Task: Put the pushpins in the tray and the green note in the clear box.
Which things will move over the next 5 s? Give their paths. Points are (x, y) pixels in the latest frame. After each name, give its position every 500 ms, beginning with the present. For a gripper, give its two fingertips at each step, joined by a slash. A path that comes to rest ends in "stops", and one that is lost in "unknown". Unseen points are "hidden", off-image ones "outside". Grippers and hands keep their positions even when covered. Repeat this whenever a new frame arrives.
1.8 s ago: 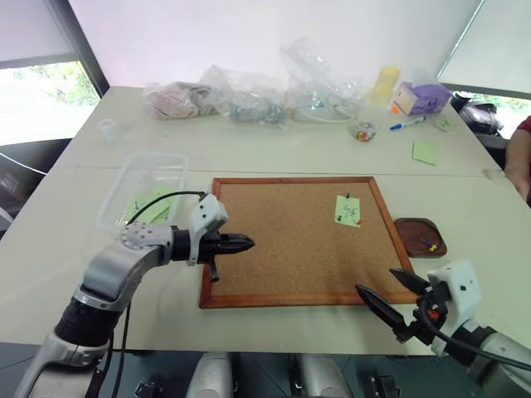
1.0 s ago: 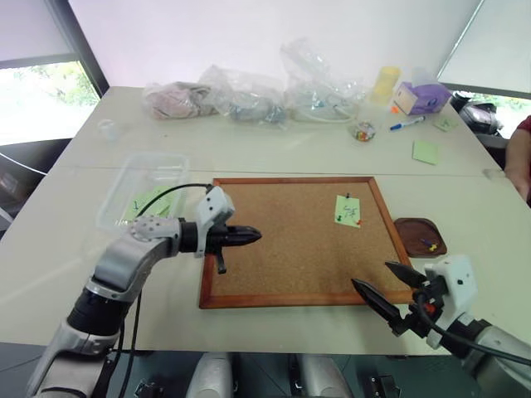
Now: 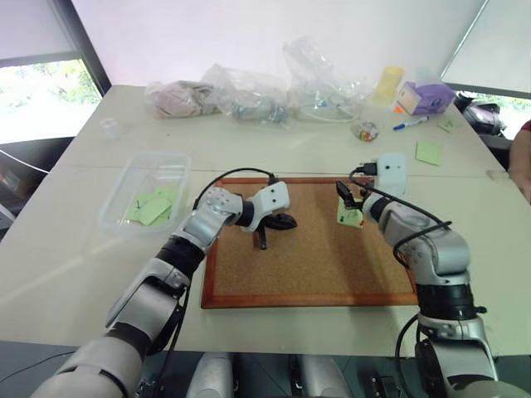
right gripper: (337, 182)/(368, 182) (333, 185)/(366, 184) (346, 191)/(355, 191) (354, 183)/(358, 182) (342, 189)/(365, 188) (347, 193)/(356, 193) (351, 193)/(354, 193) (362, 180)/(366, 179) (388, 199)/(391, 198) (417, 226)/(420, 226) (411, 229)/(434, 225)

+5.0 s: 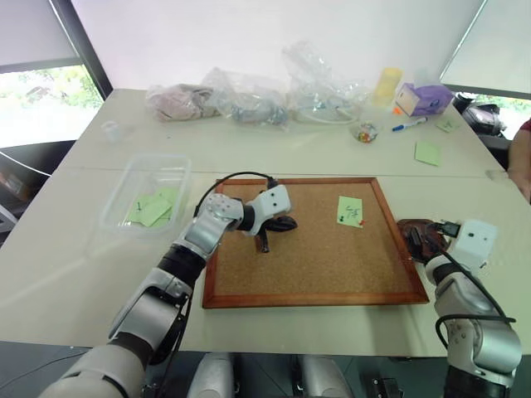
red pushpin: (362, 223) hidden hidden hidden hidden hidden hidden hidden hidden (412, 231) (412, 231)
right gripper: (411, 229)/(434, 225) (355, 217)/(390, 218) (355, 218)/(368, 218) (356, 217)/(359, 217) (371, 207)/(374, 206) (404, 217)/(408, 216) (411, 226)/(430, 225) (392, 215)/(426, 215) (349, 201)/(387, 200) (323, 216)/(357, 212) (332, 216)/(344, 215)

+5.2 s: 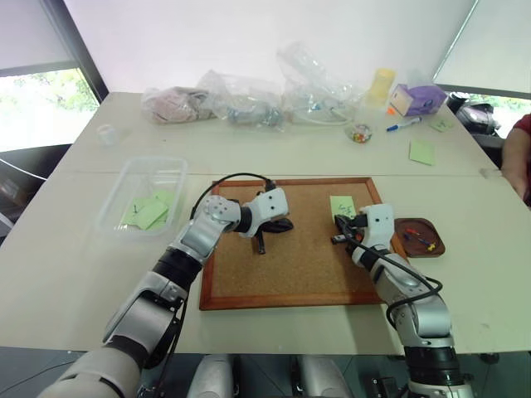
green paper note: (344, 210) (354, 195) (360, 189) (352, 172) (346, 167) (335, 177) (334, 204) (333, 211) (331, 211) (316, 199) (235, 158)
green pushpin: (338, 218) hidden hidden hidden hidden hidden hidden hidden hidden (408, 235) hidden
left gripper: (294, 227)/(292, 225) (293, 227)/(291, 225) (309, 187)/(293, 171) (353, 157)/(340, 158) (353, 165)/(350, 163) (340, 176)/(338, 174) (342, 204)/(340, 202) (341, 212)/(339, 210) (339, 212)/(338, 210) (325, 200)/(323, 198) (243, 158)/(241, 156)
right gripper: (335, 216)/(339, 216) (345, 201)/(348, 200) (349, 194)/(353, 193) (341, 181)/(345, 179) (335, 178)/(339, 177) (339, 173)/(343, 172) (405, 218)/(408, 217) (419, 229)/(423, 228) (410, 224)/(431, 220) (401, 208)/(412, 203) (320, 196)/(354, 182)

